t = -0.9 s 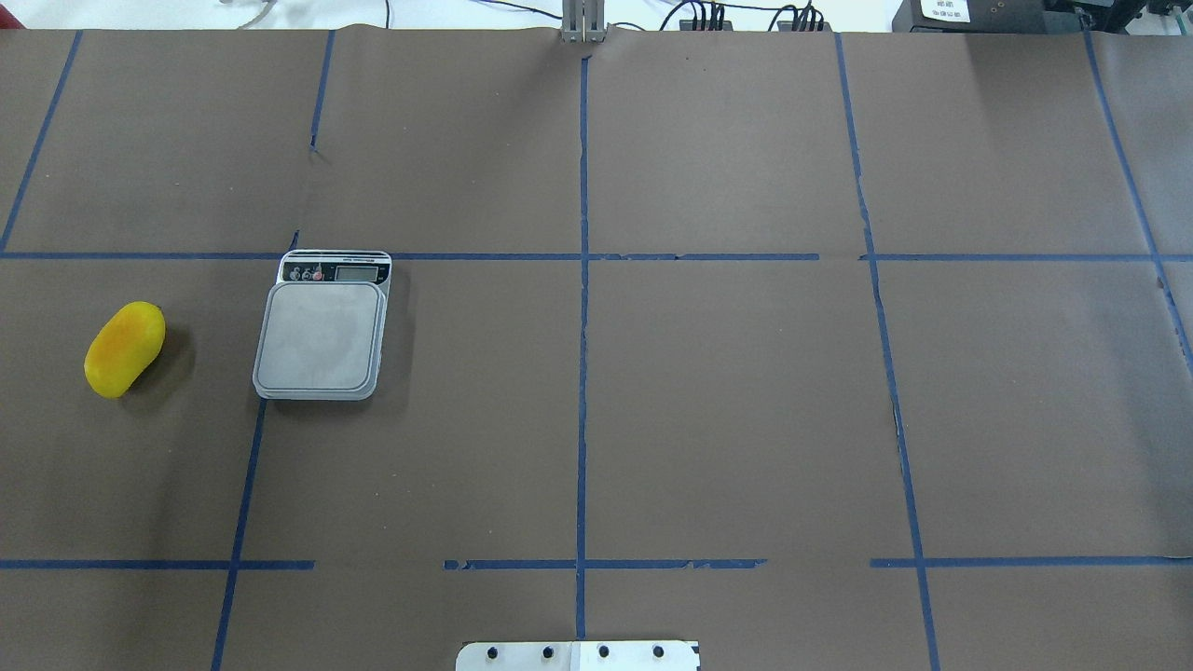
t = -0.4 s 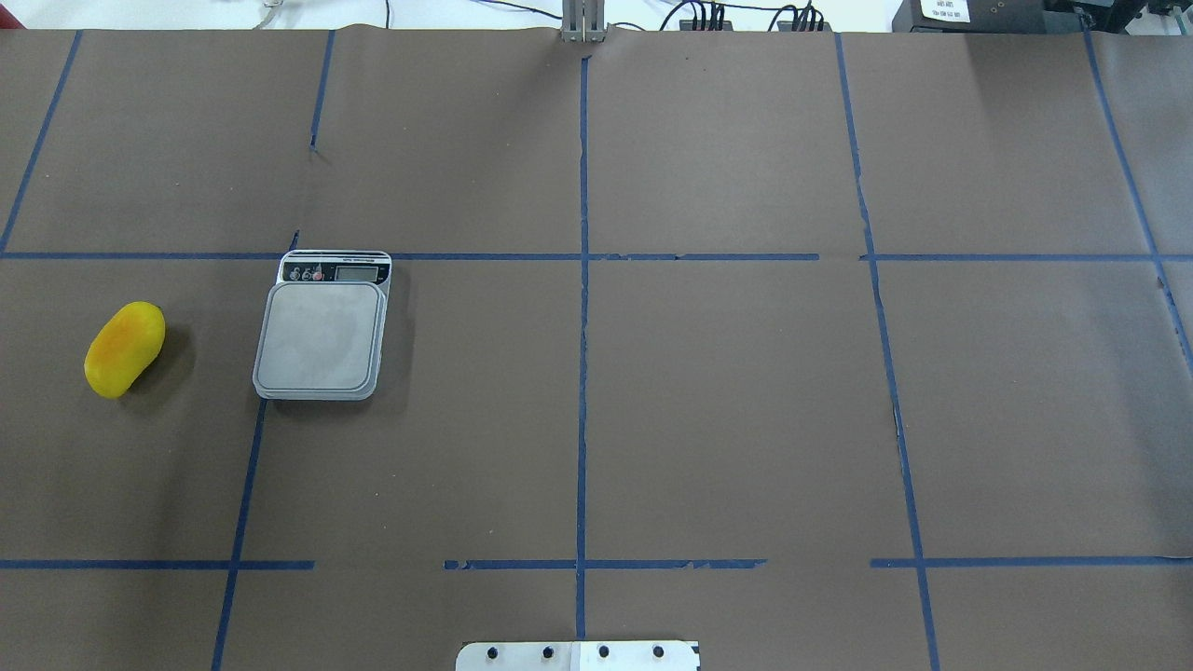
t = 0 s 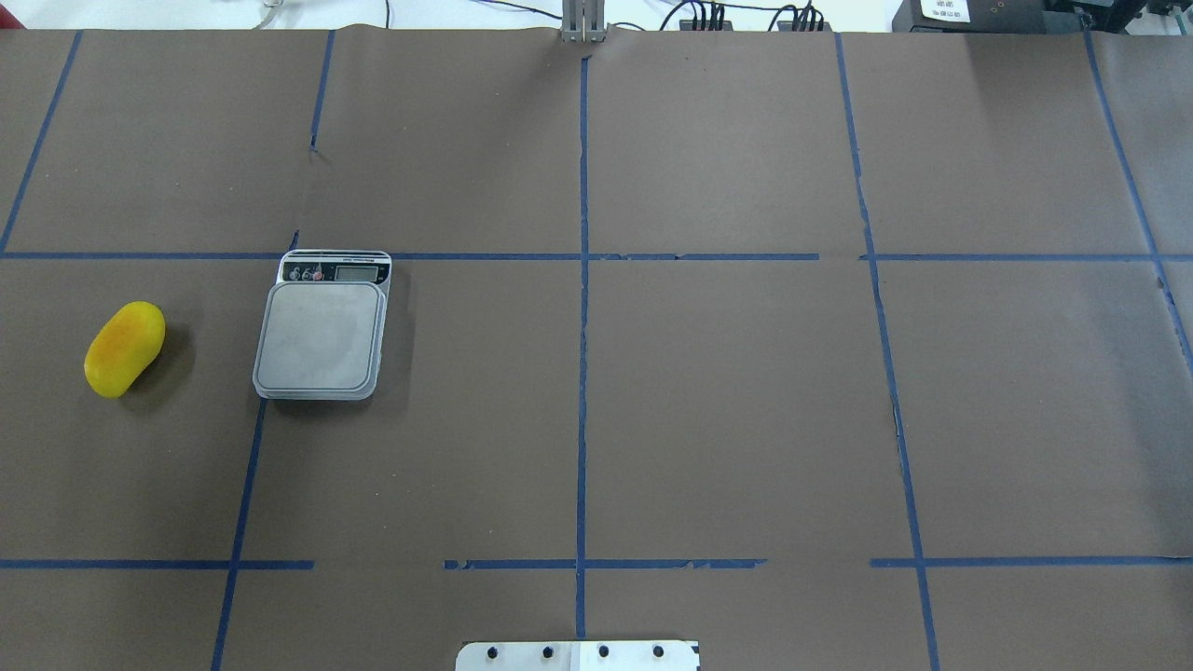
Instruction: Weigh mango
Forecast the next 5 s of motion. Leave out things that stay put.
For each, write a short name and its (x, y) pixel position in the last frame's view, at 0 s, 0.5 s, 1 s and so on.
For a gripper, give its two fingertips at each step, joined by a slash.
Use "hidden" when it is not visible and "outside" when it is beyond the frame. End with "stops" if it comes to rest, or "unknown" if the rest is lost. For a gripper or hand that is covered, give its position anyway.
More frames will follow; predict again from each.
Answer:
yellow mango: (125, 349) (125, 349) (125, 349) (125, 349) (125, 349) (112, 347) (95, 345) (97, 261) (225, 273) (277, 291) (292, 301)
robot's left gripper: outside outside outside/(24, 265) (52, 305)/(117, 317) (91, 325)/(153, 337) (111, 324)/(167, 334) (106, 326)/(148, 333) (92, 234)/(145, 238) (227, 251)/(277, 247) (286, 283)/(331, 279) (295, 297)/(337, 295)

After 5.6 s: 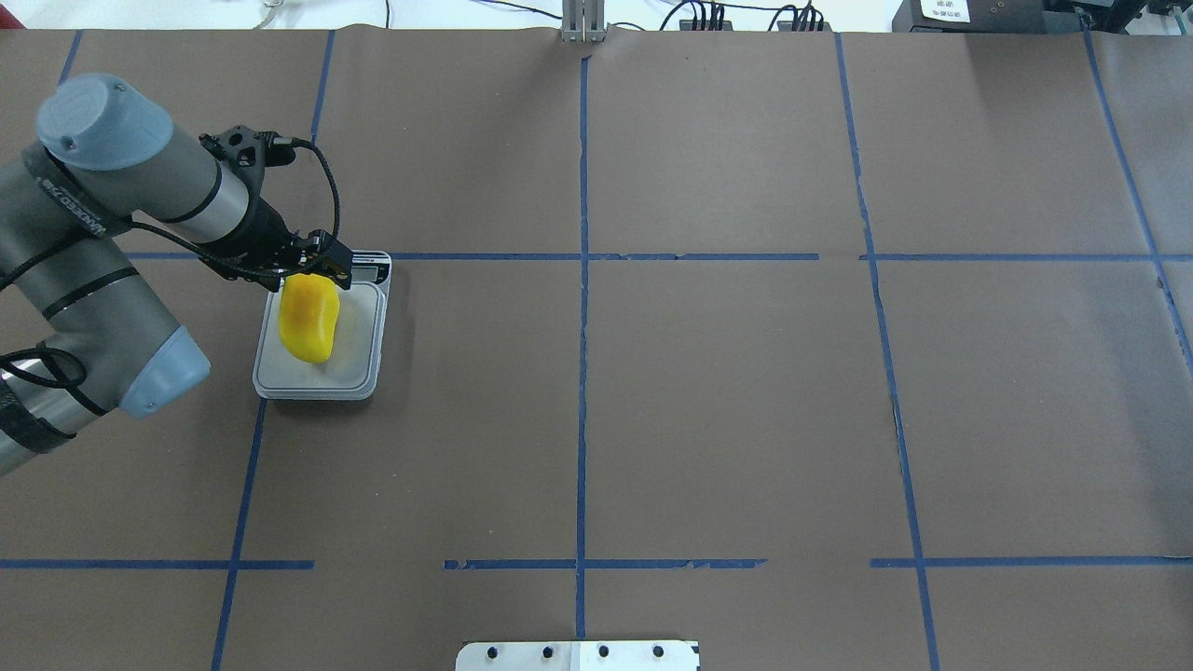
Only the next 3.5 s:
robot's left gripper: (278, 281)/(343, 280) (183, 197)/(259, 208) outside outside outside outside stops

